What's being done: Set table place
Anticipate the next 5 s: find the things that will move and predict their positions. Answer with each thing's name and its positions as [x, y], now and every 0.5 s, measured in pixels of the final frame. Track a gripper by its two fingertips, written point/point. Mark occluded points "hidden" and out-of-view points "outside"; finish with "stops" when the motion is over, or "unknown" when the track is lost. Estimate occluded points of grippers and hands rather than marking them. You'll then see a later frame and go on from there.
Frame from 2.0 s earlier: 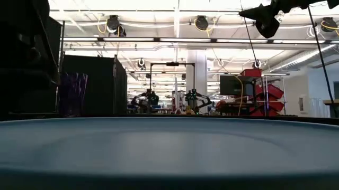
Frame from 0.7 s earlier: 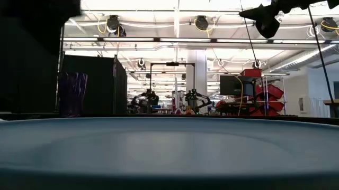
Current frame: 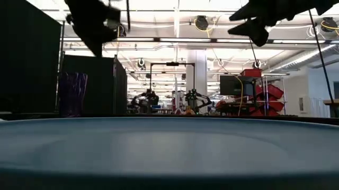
left gripper: [101, 58]/[98, 56] [118, 76]/[114, 75] [124, 103]/[119, 101] [121, 117]/[117, 115] [120, 119]/[117, 116] [120, 120]/[117, 118] [123, 120]/[120, 118] [128, 117]/[125, 116] [133, 109]/[130, 108] [119, 118]/[116, 115] [116, 121]/[113, 118]
right gripper: [229, 19]/[228, 32] [223, 46]/[224, 55] [218, 66]/[221, 74] [216, 71]/[219, 78] [215, 70]/[217, 76] [214, 68]/[216, 74] stops

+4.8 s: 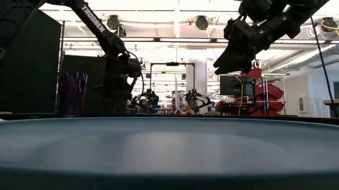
left gripper: [115, 121]/[113, 118] [117, 121]/[114, 119] [117, 121]/[114, 119] [122, 119]/[120, 118] [133, 113]/[130, 112] [128, 113]/[125, 112] [125, 117]/[122, 116] [131, 114]/[128, 113] [149, 101]/[147, 100] [168, 89]/[165, 88] [151, 101]/[148, 100]

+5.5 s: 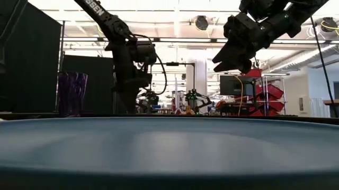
left gripper: [134, 114]/[131, 112] [138, 117]/[134, 115] [140, 120]/[136, 118] [156, 102]/[153, 101] [172, 84]/[169, 84] [145, 36]/[143, 39] [135, 37]/[133, 40] [133, 42]/[132, 45] stops
right gripper: [213, 61]/[214, 71] [213, 61]/[214, 71] [211, 59]/[212, 68] [211, 59]/[213, 69] [211, 60]/[213, 70] [196, 64]/[198, 74] [176, 98]/[179, 99] [177, 116]/[179, 114] [178, 120]/[181, 118] [180, 120]/[182, 118] [183, 120]/[185, 118]

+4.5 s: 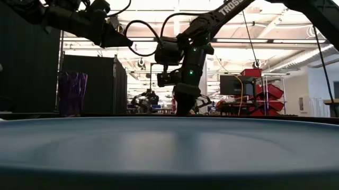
left gripper: [133, 42]/[132, 45] [133, 42]/[132, 45] [133, 42]/[132, 45] [128, 40]/[127, 43] [123, 37]/[122, 41] [123, 37]/[122, 41] [124, 35]/[123, 38] [125, 33]/[124, 36] stops
right gripper: [180, 120]/[182, 118] [183, 120]/[185, 118] [198, 119]/[200, 118] [226, 122]/[229, 121] [255, 124]/[258, 123] [313, 127]/[318, 127] [310, 128]/[314, 127] [291, 129]/[295, 129] [289, 131]/[293, 131] [293, 133]/[298, 133] [297, 134]/[301, 134]

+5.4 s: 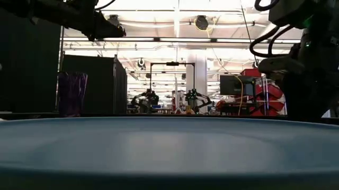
left gripper: [126, 33]/[124, 36] [126, 33]/[124, 36] [126, 33]/[124, 36] [126, 33]/[124, 36] [125, 33]/[124, 36] [125, 33]/[124, 36] [123, 35]/[122, 38] [122, 39]/[121, 42] stops
right gripper: [297, 134]/[302, 134] [296, 134]/[308, 133] [287, 122]/[299, 122] [269, 101]/[277, 102] [250, 84]/[253, 84] [253, 92]/[257, 92] [265, 96]/[269, 96] [273, 102]/[278, 102] [283, 110]/[288, 110] [296, 114]/[301, 113] [299, 113]/[305, 112]

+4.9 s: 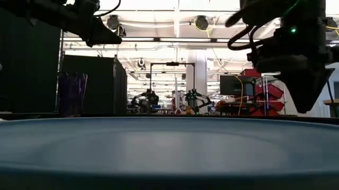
right gripper: [301, 113]/[307, 111] [290, 115]/[300, 113] [287, 115]/[299, 112] [299, 122]/[310, 119] [304, 133]/[315, 130] [290, 131]/[302, 129] [281, 130]/[293, 128] [281, 133]/[292, 131] [281, 136]/[291, 134] [283, 136]/[290, 134] [302, 130]/[308, 129]

